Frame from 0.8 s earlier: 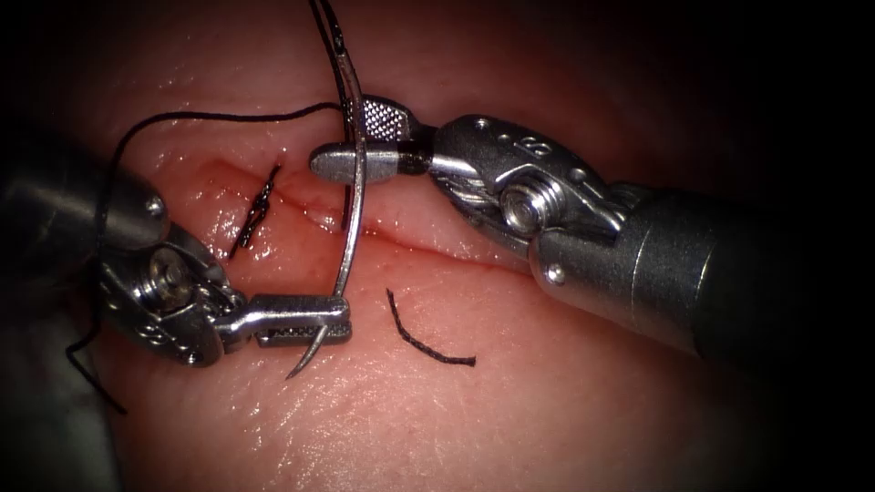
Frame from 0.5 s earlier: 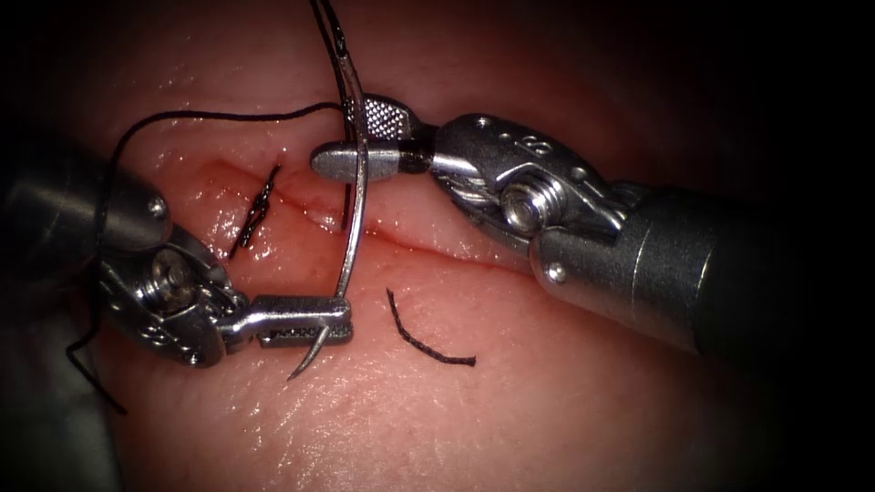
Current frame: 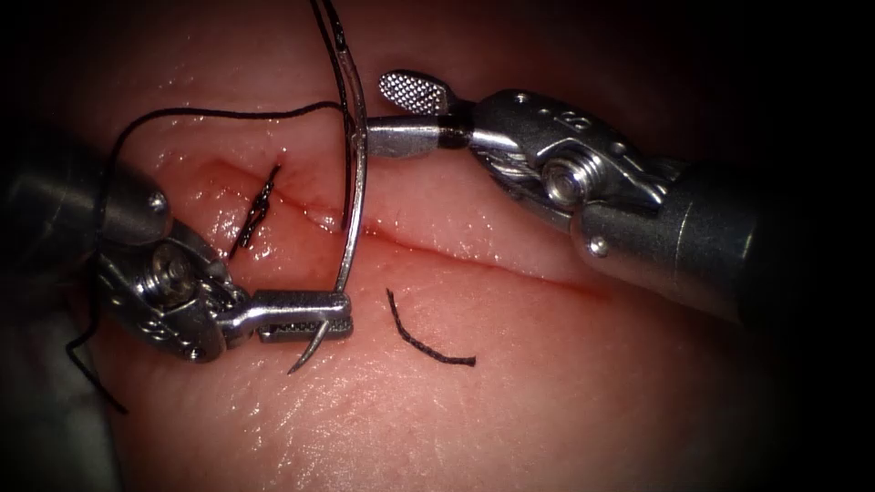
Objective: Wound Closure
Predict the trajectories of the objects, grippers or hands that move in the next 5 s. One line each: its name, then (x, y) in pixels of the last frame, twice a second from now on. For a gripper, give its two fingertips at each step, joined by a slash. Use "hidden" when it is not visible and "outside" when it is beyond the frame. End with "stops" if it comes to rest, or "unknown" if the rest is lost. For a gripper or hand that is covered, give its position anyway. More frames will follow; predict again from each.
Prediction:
curved metal suture needle: (355, 202) (364, 201) (383, 213) (399, 224) (403, 227) (406, 226) (412, 224) (426, 216) (445, 211) (454, 212) (445, 216)
long black suture thread: (216, 118) (219, 118) (238, 127) (255, 134) (257, 135) (259, 135) (260, 135) (262, 131) (259, 124) (251, 116) (249, 112)
left gripper: (350, 303)/(351, 327) (357, 302)/(358, 325) (383, 308)/(384, 330) (404, 314)/(405, 334) (407, 315)/(408, 336) (411, 314)/(412, 335) (410, 307)/(414, 340) (389, 277)/(407, 367) (373, 259)/(392, 370) (369, 273)/(373, 333) (357, 282)/(356, 297)
right gripper: (347, 137)/(379, 83) (406, 131)/(432, 78) (405, 160)/(432, 107) (399, 182)/(427, 130) (373, 177)/(402, 132) (360, 168)/(381, 137) (353, 160)/(367, 139) (367, 151)/(381, 133) (387, 142)/(401, 124) (401, 134)/(413, 113) (396, 130)/(407, 106)

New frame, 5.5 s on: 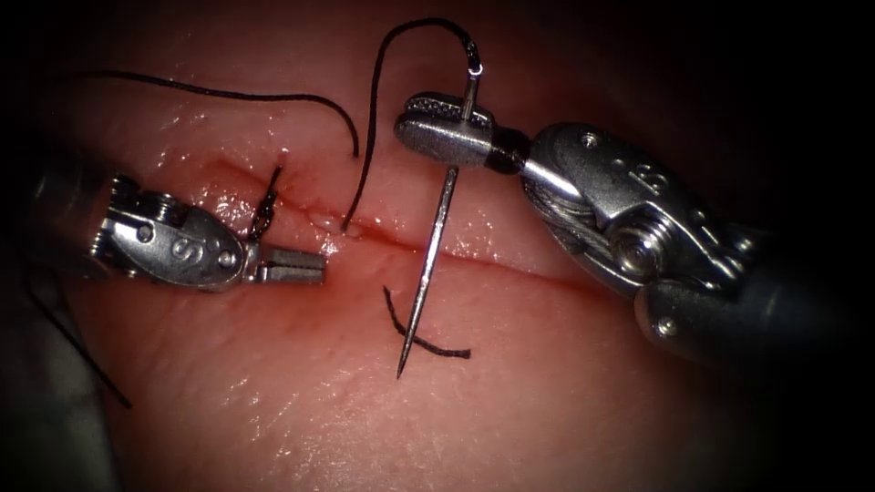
curved metal suture needle: (442, 216) (438, 229) (435, 245) (432, 257) (430, 265) (431, 258) (428, 241) (409, 215) (380, 183) (372, 166) (366, 153)
long black suture thread: (249, 107) (246, 107) (246, 103) (244, 98) (242, 94) (244, 96) (234, 95) (218, 93) (204, 93) (199, 95) (194, 96)
left gripper: (325, 261)/(324, 276) (338, 249)/(336, 264) (350, 227)/(347, 239) (351, 217)/(348, 227) (348, 216)/(343, 226) (345, 219)/(338, 239) (337, 217)/(330, 256) (334, 216)/(327, 262) (332, 216)/(322, 267) stops
right gripper: (395, 126)/(406, 102) (390, 139)/(401, 115) (388, 155)/(398, 130) (387, 166)/(397, 142) (385, 174)/(396, 150) (385, 165)/(396, 140) (383, 146)/(394, 120) (366, 118)/(377, 88) (336, 88)/(348, 54) (326, 92)/(339, 59) (319, 96)/(331, 63)

